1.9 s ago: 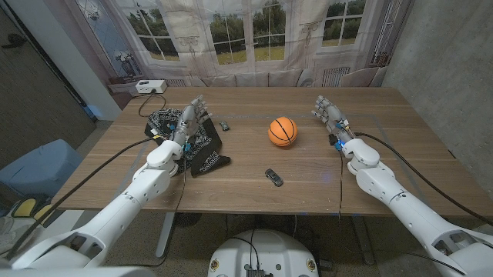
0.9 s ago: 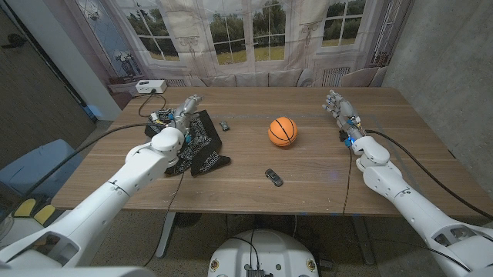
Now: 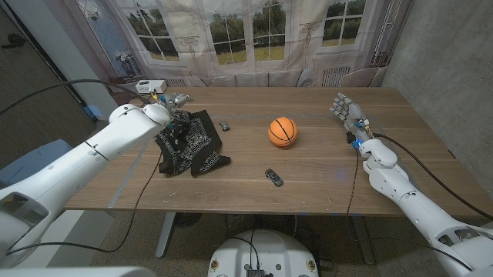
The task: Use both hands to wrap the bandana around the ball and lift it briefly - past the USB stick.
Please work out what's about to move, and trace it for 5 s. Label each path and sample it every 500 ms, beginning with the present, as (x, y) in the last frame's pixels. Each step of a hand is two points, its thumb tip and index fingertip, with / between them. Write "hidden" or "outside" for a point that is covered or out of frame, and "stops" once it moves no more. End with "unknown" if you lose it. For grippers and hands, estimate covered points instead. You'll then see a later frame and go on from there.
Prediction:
black paisley bandana: (187, 142) (187, 142) (187, 142) (187, 142) (187, 142) (187, 142) (187, 142) (190, 141) (194, 134) (202, 118) (213, 103)
left robot hand: (192, 100)/(178, 95) (182, 105)/(166, 97) (165, 107)/(146, 96) (149, 106)/(126, 98) (147, 105)/(125, 93) (152, 109)/(133, 99) (159, 113)/(144, 106) (170, 113)/(160, 110) (189, 95)/(184, 91) (204, 70)/(199, 63) (212, 51)/(207, 41)
right robot hand: (334, 102)/(340, 94) (334, 102)/(340, 94) (334, 102)/(339, 94) (333, 101)/(337, 93) (331, 99)/(336, 91) (331, 97)/(335, 88) (330, 96)/(335, 88) (331, 96)/(336, 87) (334, 95)/(339, 86) (338, 94)/(343, 85) (342, 92)/(347, 83)

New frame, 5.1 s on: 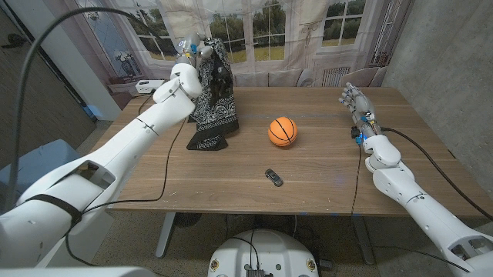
black paisley bandana: (214, 101) (230, 87) (238, 75) (242, 71) (249, 64) (256, 56) (262, 52) (265, 50) (268, 48) stops
left robot hand: (213, 48)/(208, 38) (220, 30)/(216, 18) (227, 15)/(223, 5) (233, 7)/(230, 0) (237, 1)/(233, 0) (242, 0)/(238, 0) outside outside outside outside outside
right robot hand: (343, 92)/(347, 83) (345, 89)/(350, 81) (339, 90)/(339, 84) (327, 98)/(321, 92) (311, 99)/(305, 95) (298, 98)/(292, 95) (286, 96)/(283, 95) (274, 95)/(276, 93) (262, 95)/(269, 92) (253, 94)/(267, 91) (252, 92)/(271, 88)

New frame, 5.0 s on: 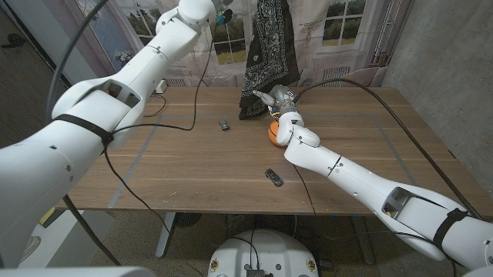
black paisley bandana: (270, 48) (271, 48) (276, 48) (282, 48) (283, 49) (286, 49) (288, 50) (288, 50) (286, 51) (276, 53) (267, 63)
left robot hand: outside outside outside outside outside outside outside outside outside (253, 2)/(249, 0) (244, 10)/(240, 2)
right robot hand: (253, 92)/(271, 88) (243, 92)/(267, 85) (242, 92)/(265, 84) (246, 90)/(267, 83) (251, 91)/(270, 83) (250, 87)/(271, 82) (250, 85)/(272, 81) (264, 89)/(274, 80) (280, 83)/(288, 74) (296, 76)/(304, 65) (308, 73)/(317, 62)

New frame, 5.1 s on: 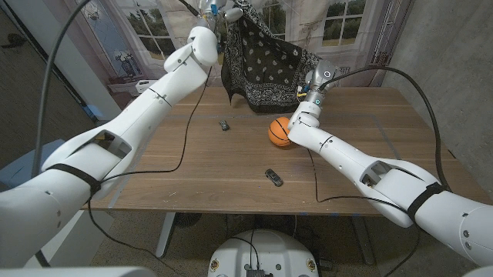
black paisley bandana: (266, 65) (275, 77) (285, 84) (292, 93) (296, 102) (300, 115) (297, 130) (293, 144) (291, 149) stops
left robot hand: (243, 12)/(239, 2) (247, 30)/(244, 19) (256, 47)/(256, 36) (270, 61)/(272, 49) (287, 72)/(292, 60) (300, 87)/(310, 78) (304, 99)/(311, 91) (306, 108)/(310, 100) (305, 100)/(307, 85) (291, 101)/(284, 80) (283, 104)/(276, 86)
right robot hand: (310, 72)/(318, 62) (323, 78)/(330, 68) (333, 88)/(340, 79) (342, 98)/(349, 89) (350, 107)/(357, 99) (348, 117)/(353, 106) (339, 125)/(347, 109) (331, 132)/(341, 110) (327, 127)/(340, 108) (324, 113)/(338, 98) (327, 102)/(336, 93)

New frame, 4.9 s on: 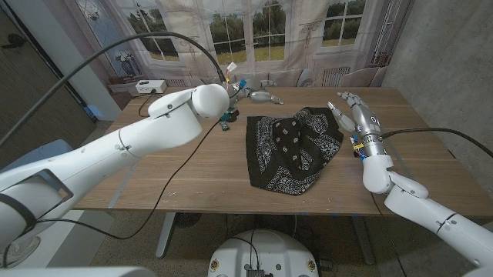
left robot hand: (283, 103)/(277, 85) (279, 109)/(272, 92) (281, 114)/(274, 97) (285, 119)/(277, 102) (290, 124)/(282, 105) (296, 131)/(289, 113) (296, 141)/(291, 119) (289, 140)/(289, 120) (284, 140)/(287, 120) (280, 142)/(286, 122) (278, 143)/(285, 123)
right robot hand: (328, 102)/(337, 93) (323, 100)/(331, 91) (320, 100)/(327, 90) stops

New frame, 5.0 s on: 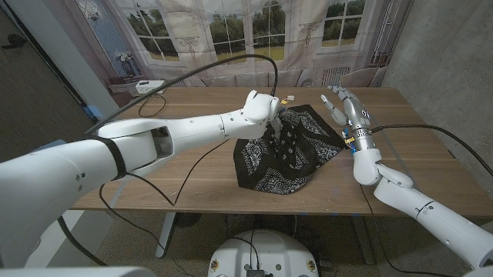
black paisley bandana: (285, 148) (282, 142) (279, 133) (272, 116) (259, 100) (256, 99) (252, 92) (235, 59) (229, 37) (251, 36) (247, 46)
left robot hand: (278, 143)/(285, 123) (277, 133)/(282, 115) (277, 116)/(273, 97) (265, 91)/(255, 75) (253, 71)/(239, 57) (249, 69)/(239, 53) (244, 61)/(234, 45) (234, 28)/(221, 10) (230, 9)/(213, 0) (240, 3)/(227, 0) (236, 19)/(222, 2)

